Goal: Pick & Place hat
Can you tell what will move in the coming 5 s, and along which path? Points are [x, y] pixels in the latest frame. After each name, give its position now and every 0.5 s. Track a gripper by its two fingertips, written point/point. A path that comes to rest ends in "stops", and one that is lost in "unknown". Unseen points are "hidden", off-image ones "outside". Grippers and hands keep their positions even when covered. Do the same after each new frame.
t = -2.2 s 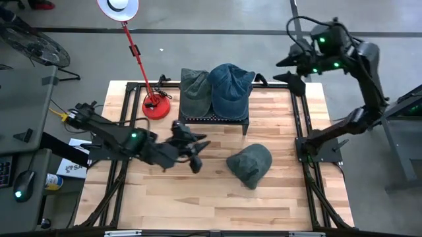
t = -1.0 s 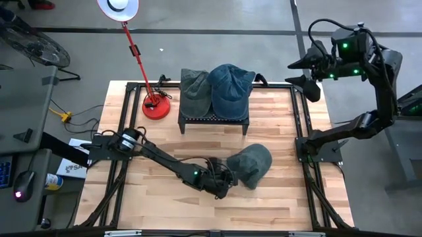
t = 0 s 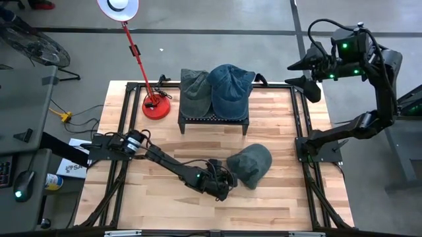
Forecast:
dark green baseball cap: [250, 165] [250, 165] [250, 165] [251, 165] [254, 164] [251, 169] [247, 176] [229, 172] [226, 192] [229, 180] [219, 184]
robot's left gripper: [226, 172]/[236, 173] [232, 173]/[240, 175] [232, 171]/[241, 173] [237, 173]/[244, 175] [240, 175]/[243, 176] [246, 179]/[246, 179] [248, 175]/[248, 175] [234, 168]/[235, 168] [226, 180]/[226, 181] [224, 185]/[224, 185] [217, 183]/[217, 184]
robot's right gripper: [284, 82]/[286, 70] [283, 82]/[286, 71] [283, 82]/[285, 71] [283, 82]/[285, 70] [283, 82]/[285, 70] [283, 83]/[286, 71] [284, 85]/[287, 74] [284, 86]/[286, 75] [287, 109]/[281, 97] [271, 139]/[262, 127] [251, 157]/[242, 145]

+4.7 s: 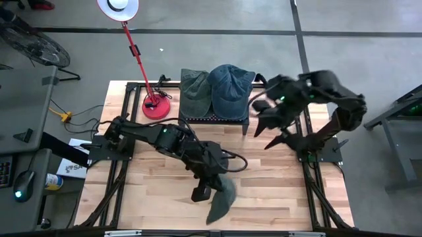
dark green baseball cap: [221, 196] [218, 176] [204, 187] [206, 184] [206, 187] [205, 188] [205, 186] [204, 186] [207, 172] [206, 150] [204, 124]
robot's left gripper: [221, 189]/[221, 189] [210, 179]/[209, 179] [201, 173]/[201, 173] [202, 172]/[202, 173] [202, 178]/[202, 179] [201, 178]/[201, 179] [203, 174]/[203, 175] [204, 170]/[204, 171] [204, 165]/[204, 171] [200, 136]/[202, 143] [199, 120]/[203, 125]
robot's right gripper: [266, 149]/[256, 138] [240, 160]/[231, 148] [223, 170]/[213, 157] [216, 178]/[207, 165] [218, 172]/[211, 161] [220, 184]/[210, 173] [213, 184]/[205, 173] [210, 180]/[209, 179] [210, 159]/[210, 159] [213, 142]/[213, 142] [216, 114]/[216, 114]

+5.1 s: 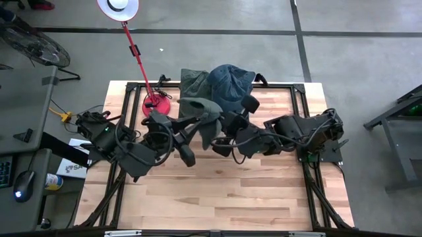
dark green baseball cap: [204, 118] [201, 118] [200, 121] [200, 125] [202, 139] [208, 167] [204, 173] [193, 184] [176, 180] [189, 185] [189, 182]
robot's left gripper: [197, 117]/[202, 122] [202, 114]/[207, 119] [204, 112]/[215, 122] [207, 114]/[208, 115] [210, 119]/[211, 120] [214, 159]/[214, 161] [207, 175]/[207, 177] [195, 186]/[195, 187] [182, 185]/[181, 186] [188, 184]/[187, 185] [188, 184]/[188, 185]
robot's right gripper: [217, 112]/[217, 112] [215, 109]/[215, 109] [214, 109]/[214, 109] [214, 110]/[214, 110] [216, 125]/[218, 120] [241, 154]/[236, 141] [227, 168]/[219, 157] [219, 165]/[212, 152] [221, 163]/[214, 151] [210, 170]/[203, 158] [202, 167]/[195, 156]

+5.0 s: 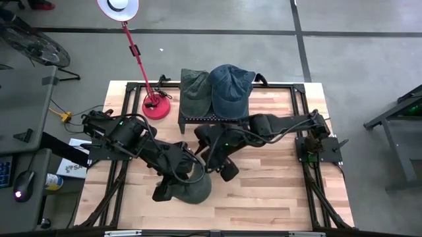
dark green baseball cap: [189, 182] [190, 177] [192, 172] [193, 167] [194, 162] [196, 157] [198, 156] [200, 155] [200, 153] [197, 140] [194, 126]
robot's left gripper: [188, 184]/[188, 185] [188, 181]/[188, 183] [188, 173]/[188, 174] [189, 168]/[189, 170] [186, 160]/[186, 161] [187, 158]/[186, 160] [187, 156]/[187, 158] [187, 156]/[187, 157] [187, 157]/[187, 158] [186, 150]/[186, 151] [188, 125]/[187, 126]
robot's right gripper: [202, 167]/[195, 156] [217, 164]/[212, 153] [211, 172]/[206, 163] [206, 170]/[202, 160] [205, 169]/[203, 164] [205, 166]/[205, 166] [206, 165]/[206, 165] [217, 169]/[217, 169] [221, 170]/[221, 169] [231, 156]/[231, 148] [243, 141]/[243, 134]

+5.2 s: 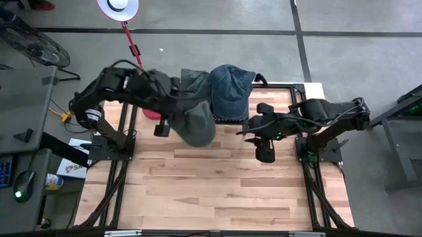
dark green baseball cap: [193, 121] [190, 104] [189, 90] [191, 90] [192, 91] [194, 91] stops
robot's left gripper: [188, 116]/[188, 117] [185, 88]/[185, 89] [177, 75]/[177, 76] [180, 73]/[179, 74] [184, 73]/[184, 74] [193, 71]/[192, 72] [201, 65]/[200, 66] [205, 69]/[204, 70] [205, 66]/[205, 70] [202, 66]/[201, 70] [202, 62]/[203, 73]
robot's right gripper: [246, 140]/[246, 133] [247, 138]/[246, 130] [245, 121]/[247, 113] [245, 112]/[248, 105] [245, 108]/[249, 101] [246, 106]/[250, 99] [246, 105]/[250, 99] [247, 101]/[251, 95] [246, 103]/[251, 97] [245, 106]/[249, 100] [245, 109]/[248, 102]

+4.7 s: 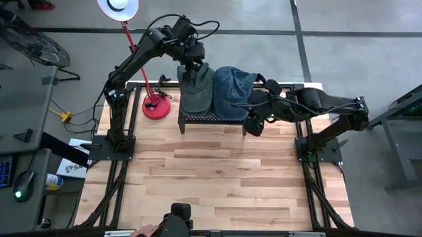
robot's left gripper: [203, 65]/[203, 71] [202, 60]/[202, 73] [199, 58]/[201, 70] [198, 52]/[201, 65] [183, 46]/[188, 60] [152, 67]/[156, 81] [156, 91]/[156, 105] [160, 109]/[160, 120] [166, 114]/[165, 123] [169, 119]/[170, 128] [168, 120]/[170, 128]
robot's right gripper: [245, 107]/[248, 100] [244, 110]/[247, 104] [244, 114]/[246, 107] [249, 115]/[251, 108] [271, 104]/[273, 97] [289, 98]/[292, 92] [267, 117]/[267, 112] [267, 121]/[266, 116] [264, 128]/[263, 123] [259, 139]/[259, 134] [259, 144]/[258, 140]

